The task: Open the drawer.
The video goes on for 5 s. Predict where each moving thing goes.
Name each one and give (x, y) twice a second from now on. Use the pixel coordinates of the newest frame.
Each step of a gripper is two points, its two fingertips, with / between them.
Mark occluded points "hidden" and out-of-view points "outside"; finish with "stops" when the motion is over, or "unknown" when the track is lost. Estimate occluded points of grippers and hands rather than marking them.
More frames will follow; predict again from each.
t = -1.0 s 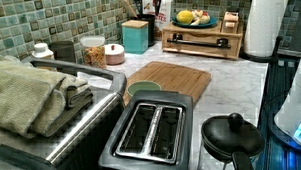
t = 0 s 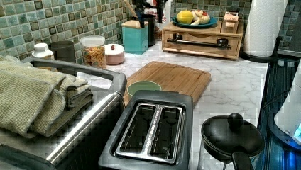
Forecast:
black robot gripper: (142, 27)/(159, 19) (159, 35)/(170, 27) (168, 31)/(175, 24) (178, 35)/(183, 27) (186, 41)/(190, 32) (188, 48)/(191, 38) (192, 50)/(195, 40) (193, 52)/(196, 42) (190, 58)/(194, 47) (191, 59)/(194, 48) (188, 62)/(192, 51)

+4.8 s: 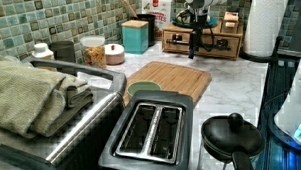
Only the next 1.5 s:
wooden drawer with black handle: (203, 38) (199, 44) (196, 50) (196, 50)
black robot gripper: (191, 58)/(195, 48) (184, 68)/(188, 57) (180, 76)/(185, 64) (180, 77)/(185, 65)

